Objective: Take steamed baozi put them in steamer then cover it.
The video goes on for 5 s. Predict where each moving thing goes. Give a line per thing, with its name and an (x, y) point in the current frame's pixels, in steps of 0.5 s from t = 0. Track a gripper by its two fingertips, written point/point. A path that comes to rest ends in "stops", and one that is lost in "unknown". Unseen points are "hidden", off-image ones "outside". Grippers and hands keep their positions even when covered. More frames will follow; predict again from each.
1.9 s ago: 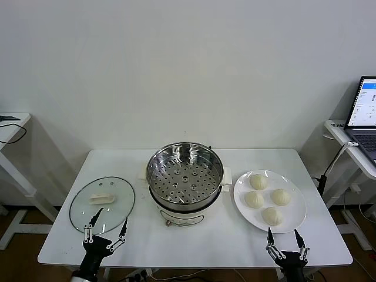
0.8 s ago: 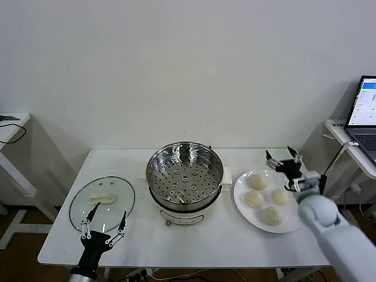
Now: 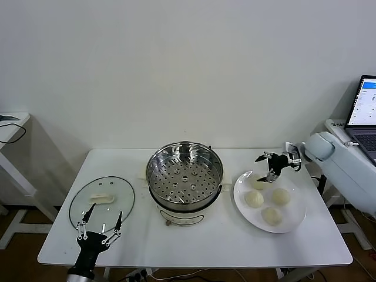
white steamed baozi: (258, 182) (258, 182) (258, 182) (256, 177) (244, 159) (210, 154) (187, 155) (183, 161) stops
robot's right gripper: (261, 168)/(265, 186) (263, 174)/(269, 192) (260, 173)/(266, 190) (259, 173)/(265, 186) (234, 144)/(245, 156) (194, 142)/(210, 149) (182, 157)/(199, 160) (178, 161)/(197, 164) (193, 142)/(212, 153) (248, 151)/(258, 170) (262, 178)/(267, 197)

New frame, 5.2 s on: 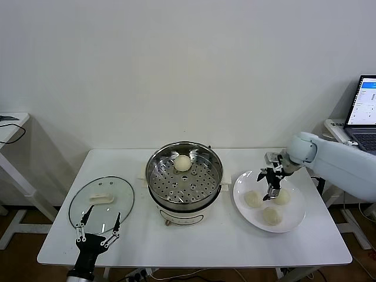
white steamed baozi: (254, 199) (254, 199) (253, 198) (251, 182) (216, 159) (182, 167) (167, 178) (166, 180) stops
robot's left gripper: (92, 207)/(119, 214) (91, 208)/(119, 215) (89, 208)/(117, 215) (89, 205)/(117, 212) (91, 202)/(119, 210) (89, 199)/(118, 207) (86, 199)/(115, 205) (83, 199)/(112, 205) (85, 200)/(114, 206) (86, 203)/(116, 210) (81, 203)/(111, 209)
robot's right gripper: (261, 183)/(265, 202) (256, 189)/(260, 208) (254, 191)/(257, 206) (250, 171)/(255, 185) (214, 147)/(221, 162) (179, 161)/(186, 176) (168, 170)/(174, 185) (166, 165)/(174, 185) (215, 150)/(224, 170) (267, 178)/(278, 198) (274, 199)/(284, 220)

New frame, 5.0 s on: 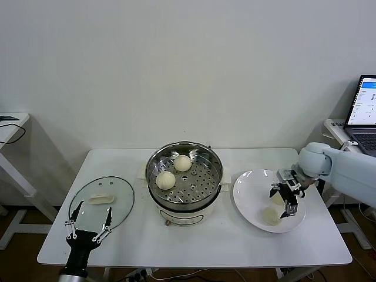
white steamed baozi: (272, 216) (272, 216) (271, 215) (255, 183) (210, 163) (190, 184) (188, 193) stops
robot's right gripper: (274, 198)/(284, 219) (272, 205)/(281, 226) (272, 207)/(279, 223) (250, 169)/(262, 184) (200, 160)/(219, 167) (182, 186)/(202, 185) (183, 195)/(202, 191) (180, 195)/(203, 189) (200, 159)/(223, 163) (264, 157)/(277, 176) (285, 182)/(292, 201)

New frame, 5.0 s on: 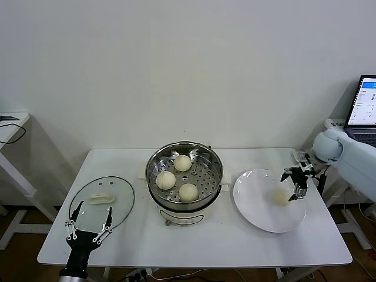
white steamed baozi: (281, 197) (281, 197) (281, 195) (273, 184) (239, 163) (220, 158) (212, 164) (203, 171) stops
robot's left gripper: (81, 203)/(111, 209) (80, 203)/(110, 209) (81, 203)/(110, 209) (82, 202)/(112, 208) (85, 201)/(114, 207) (85, 199)/(114, 205) (84, 200)/(114, 206) (83, 200)/(113, 206) (82, 201)/(111, 206) (79, 197)/(109, 202) (78, 185)/(107, 191)
robot's right gripper: (285, 183)/(293, 202) (284, 189)/(290, 207) (282, 189)/(286, 205) (276, 175)/(281, 190) (240, 147)/(246, 162) (214, 151)/(222, 166) (204, 162)/(212, 176) (202, 165)/(210, 179) (202, 163)/(211, 180) (194, 153)/(202, 172) (196, 99)/(189, 122)

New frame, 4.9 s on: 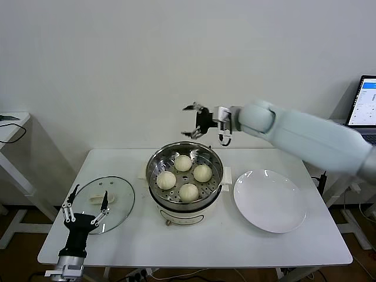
glass lid with white handle: (102, 205) (102, 205) (102, 205) (102, 205) (102, 205) (102, 205) (102, 205) (101, 203) (93, 197) (86, 162) (136, 154)
robot's left gripper: (77, 187)/(107, 194) (81, 177)/(108, 185) (91, 181)/(111, 192) (93, 191)/(107, 203) (93, 190)/(104, 202) (95, 184)/(104, 196) (98, 181)/(105, 192) (101, 185)/(103, 189) (94, 180)/(96, 182) (82, 147)/(84, 149) (125, 131)/(127, 133)
robot's right gripper: (188, 110)/(185, 133) (251, 93)/(230, 107) (292, 135)/(266, 136) (301, 174)/(275, 168) (298, 187)/(273, 181) (296, 192)/(271, 186) (292, 194)/(267, 189) (291, 194)/(267, 189) (291, 193)/(266, 189) (293, 196)/(269, 192) (291, 196)/(267, 193)

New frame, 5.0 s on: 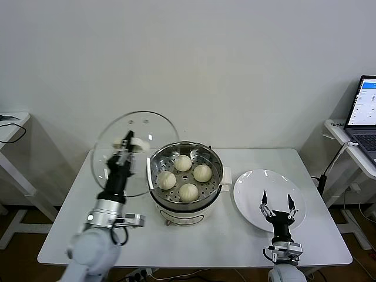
glass lid with white handle: (136, 154) (158, 163) (181, 172) (186, 171) stops
robot's left gripper: (125, 131)/(127, 133) (166, 144)/(167, 147) (180, 150)/(181, 152) (186, 148)/(187, 151) (189, 149)/(189, 152) (190, 150)/(190, 152) (190, 151)/(190, 153) (190, 151)/(190, 153) (189, 152)/(190, 155) (188, 147)/(189, 158) (184, 150)/(186, 165)
robot's right gripper: (291, 196)/(267, 193) (290, 197)/(266, 194) (288, 197)/(265, 194) (288, 197)/(265, 194) (287, 197)/(264, 194) (287, 197)/(264, 194) (287, 197)/(264, 194) (286, 198)/(263, 194) (286, 197)/(263, 194) (285, 197)/(262, 194) (283, 195)/(260, 192)

